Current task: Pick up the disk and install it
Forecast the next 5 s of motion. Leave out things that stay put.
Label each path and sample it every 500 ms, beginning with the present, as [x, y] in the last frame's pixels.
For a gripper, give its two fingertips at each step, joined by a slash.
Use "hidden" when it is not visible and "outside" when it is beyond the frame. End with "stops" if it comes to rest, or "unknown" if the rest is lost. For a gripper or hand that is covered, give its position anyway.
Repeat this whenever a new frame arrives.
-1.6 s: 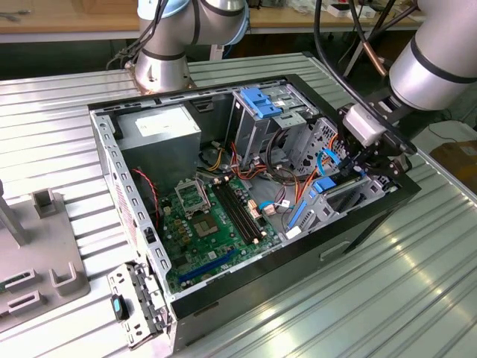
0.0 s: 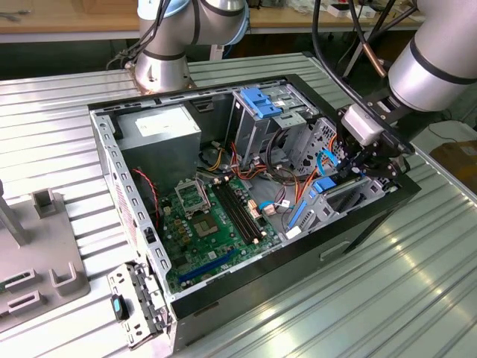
gripper: [345, 167]/[347, 170] [345, 166]/[347, 169] [344, 167]/[347, 170] [343, 169]/[346, 172] [343, 170]/[345, 172] [341, 168]/[347, 174] [342, 167]/[347, 173] [344, 163]/[350, 169] [349, 154]/[355, 161] stops

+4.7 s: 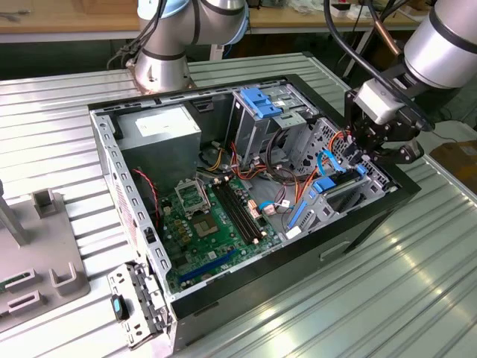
gripper: [351, 153]/[356, 160] [351, 154]/[357, 161] [353, 160]/[360, 166] [355, 162]/[361, 168] [349, 156]/[355, 162] [347, 154]/[353, 160] [349, 154]/[355, 160] [349, 154]/[355, 160] [349, 154]/[355, 160] [349, 152]/[355, 158] [348, 149]/[354, 155]

